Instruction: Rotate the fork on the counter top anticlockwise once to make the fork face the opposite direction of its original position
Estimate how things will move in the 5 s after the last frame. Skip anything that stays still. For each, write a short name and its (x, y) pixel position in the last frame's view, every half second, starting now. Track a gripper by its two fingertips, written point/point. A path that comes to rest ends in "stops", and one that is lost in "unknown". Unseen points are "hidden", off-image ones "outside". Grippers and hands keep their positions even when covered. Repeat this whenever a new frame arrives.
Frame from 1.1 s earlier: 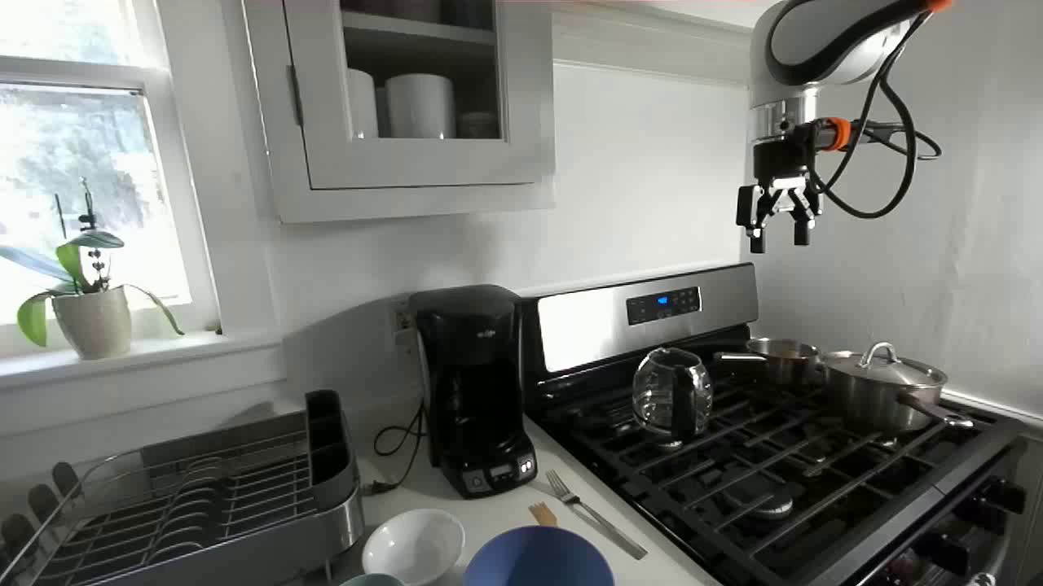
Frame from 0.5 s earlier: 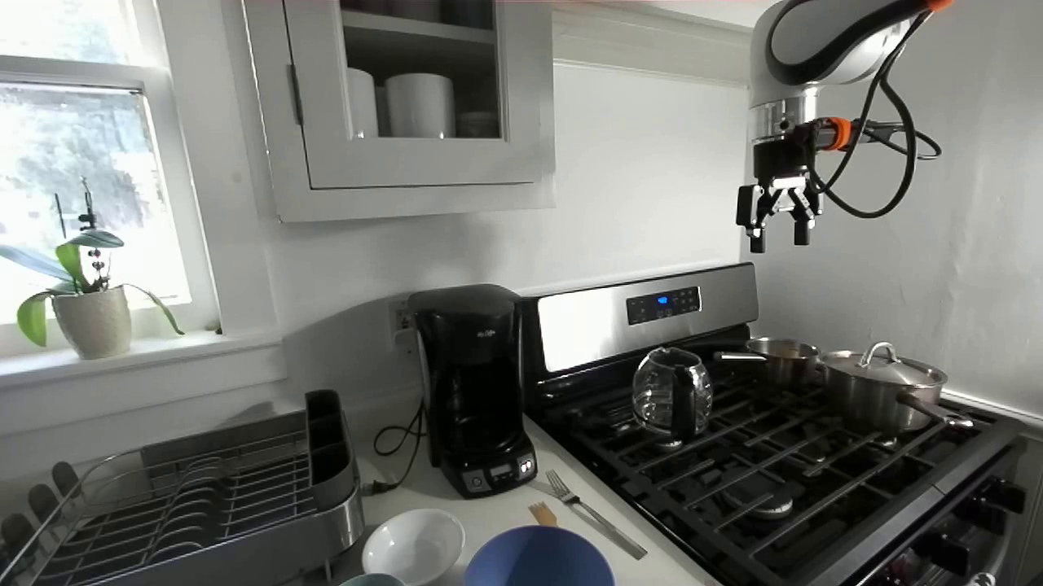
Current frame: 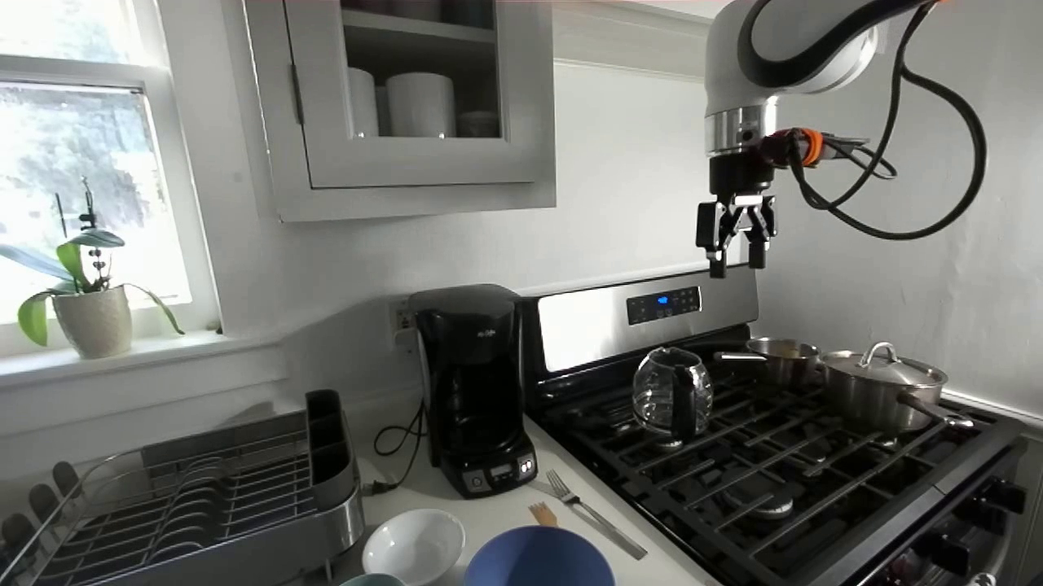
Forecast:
gripper: (757, 267)/(720, 276) (726, 334)/(687, 354) (723, 359)/(688, 385) (662, 401)/(620, 418) (665, 470)/(625, 496) (663, 492)/(622, 522) (647, 504)/(606, 532) (628, 511)/(589, 536) (625, 503)/(583, 525) (619, 480)/(576, 501) (609, 484)/(564, 501)

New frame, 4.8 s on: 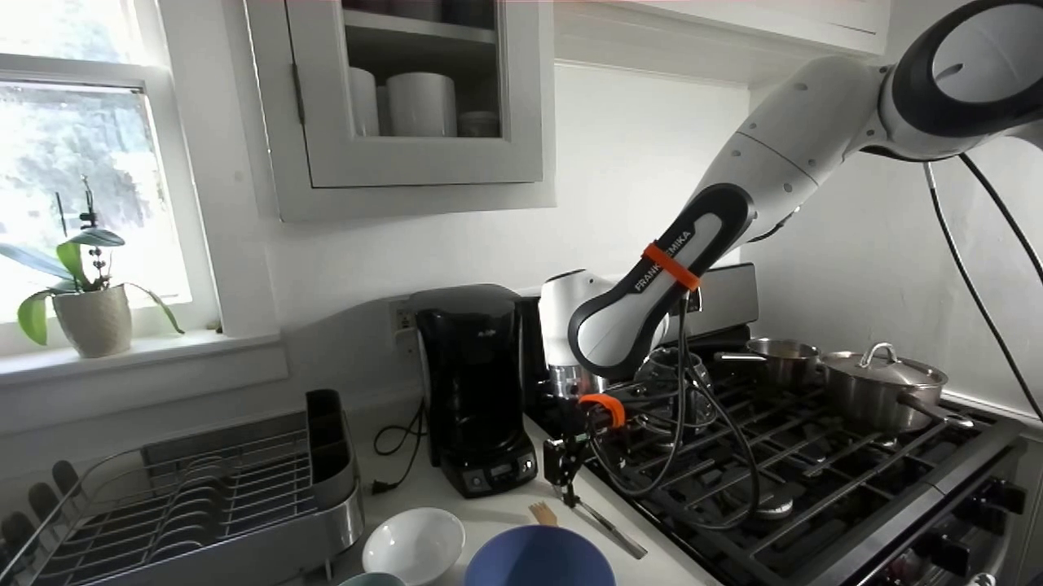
silver fork: (595, 514) (595, 514) (595, 514) (595, 514) (595, 516) (592, 496) (615, 463) (625, 452) (619, 447) (612, 440) (601, 454)
gripper: (615, 482)/(572, 502) (600, 490)/(555, 507) (606, 501)/(563, 521) (607, 505)/(579, 518) (595, 510)/(589, 513) (584, 500)/(579, 503) (615, 462)/(612, 466) (616, 448)/(617, 453) (600, 446)/(602, 451) (605, 438)/(609, 443) (595, 454)/(601, 457)

